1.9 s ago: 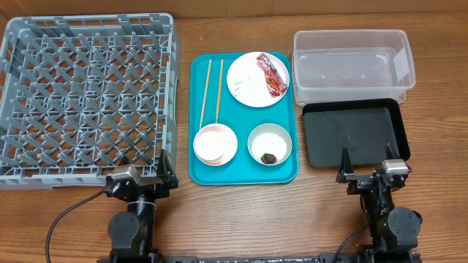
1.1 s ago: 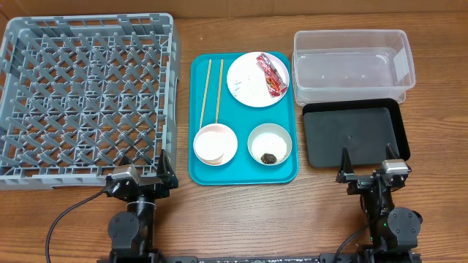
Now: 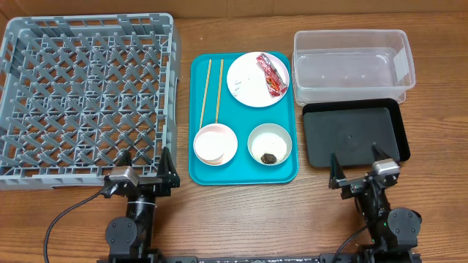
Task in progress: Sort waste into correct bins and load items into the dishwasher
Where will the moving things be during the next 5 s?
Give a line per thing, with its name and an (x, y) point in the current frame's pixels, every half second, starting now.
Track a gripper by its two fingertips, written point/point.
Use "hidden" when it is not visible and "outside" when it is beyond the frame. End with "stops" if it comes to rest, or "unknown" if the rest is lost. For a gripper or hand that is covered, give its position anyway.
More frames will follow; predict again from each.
crumpled white napkin: (245, 82) (245, 82) (245, 82) (245, 82) (245, 82) (245, 82) (245, 82) (245, 82) (245, 80) (301, 20) (320, 72)
robot's left gripper: (129, 151)/(164, 147) (132, 131)/(171, 130) (142, 100)/(180, 95) (153, 99)/(188, 93) (136, 92)/(175, 84) (140, 90)/(178, 80) (141, 90)/(183, 84) (110, 121)/(160, 116) (111, 120)/(161, 114) (116, 117)/(165, 110) (123, 114)/(170, 108)
robot's right gripper: (333, 153)/(370, 146) (338, 140)/(375, 134) (324, 107)/(357, 111) (285, 135)/(319, 136) (244, 77)/(271, 72) (237, 70)/(266, 66) (237, 82)/(262, 79) (241, 91)/(257, 89) (250, 92)/(250, 92) (313, 38)/(314, 38) (308, 58)/(328, 64)

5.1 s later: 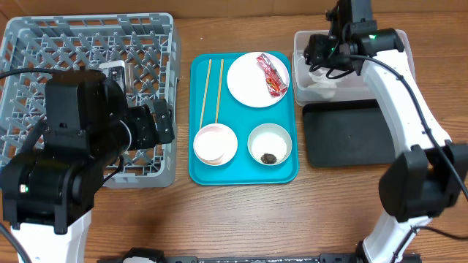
red snack wrapper: (271, 75) (271, 75) (271, 75) hidden (311, 11) hidden (339, 70) hidden hidden (339, 70) (339, 70)
white cup: (211, 145) (211, 145) (211, 145) (211, 145) (211, 145) (211, 145) (211, 145) (211, 145) (211, 145) (211, 145) (219, 128)
robot's left gripper: (122, 116)/(169, 109) (102, 128)/(153, 119) (105, 125)/(155, 116) (108, 124)/(158, 115) (109, 125)/(158, 116) (114, 131)/(162, 122) (127, 116)/(172, 113) (123, 106)/(171, 102) (107, 118)/(158, 110) (113, 131)/(161, 123) (120, 120)/(168, 113)
robot's right gripper: (302, 53)/(321, 58) (255, 60)/(273, 57) (260, 71)/(275, 67) (271, 83)/(271, 83) (278, 53)/(278, 53) (321, 56)/(335, 62) (321, 42)/(345, 53) (260, 116)/(283, 115) (218, 144)/(234, 139) (224, 144)/(229, 143) (234, 141)/(234, 141)

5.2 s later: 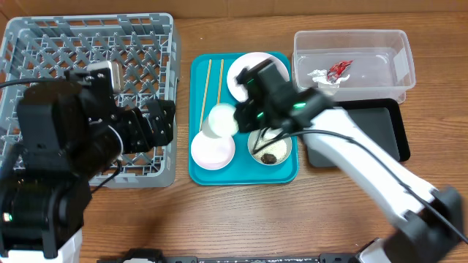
white cup: (223, 120) (241, 96) (233, 107) (230, 105) (210, 103) (98, 123) (52, 139) (55, 152) (64, 162) stops
robot's left gripper: (127, 110)/(172, 103) (180, 88)/(194, 94) (223, 101)/(223, 115) (228, 105)/(230, 115) (193, 105)/(204, 106) (79, 138)/(96, 117) (42, 159)/(56, 133) (39, 167)/(51, 137) (55, 159)/(62, 130) (55, 155)/(55, 155) (58, 165)/(58, 165)
robot's right gripper: (238, 117)/(238, 117) (258, 86)/(258, 86) (243, 96)/(243, 95) (240, 92)/(239, 92) (260, 74)/(262, 72) (257, 119)/(283, 121) stops

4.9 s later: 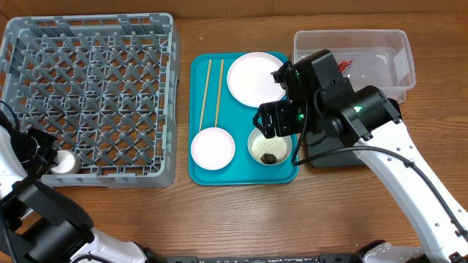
robot's left gripper: (57, 164)/(57, 164) (47, 162)/(52, 153) (57, 155)/(64, 144) (53, 155)/(60, 145) (43, 172)/(60, 149) (48, 170)/(63, 153) (45, 176)/(66, 153) (49, 170)/(64, 154) (51, 170)/(63, 153) (54, 166)/(64, 148) (57, 163)/(65, 139)

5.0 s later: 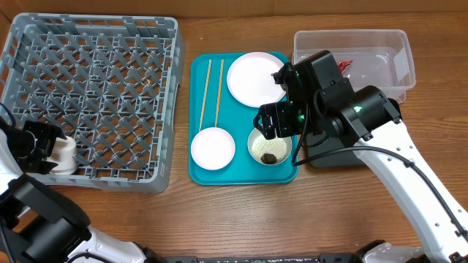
robot's left gripper: (57, 164)/(65, 139) (60, 149)/(64, 141) (56, 136)/(62, 128) (53, 139)/(62, 131) (62, 142)/(65, 139) (62, 149)/(62, 148) (47, 170)/(51, 166) (52, 165)/(67, 150) (40, 169)/(68, 140) (43, 163)/(68, 140) (43, 160)/(68, 140)

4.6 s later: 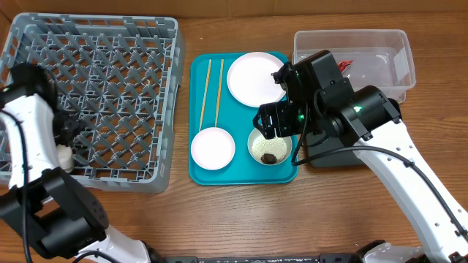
robot's left gripper: (45, 160)/(71, 137) (45, 162)/(70, 142) (52, 164)/(70, 148) (47, 170)/(75, 148) (40, 175)/(64, 152) (46, 169)/(62, 154) (50, 168)/(63, 155) (41, 165)/(63, 144) (49, 171)/(70, 152) (51, 169)/(69, 153) (50, 164)/(68, 143)

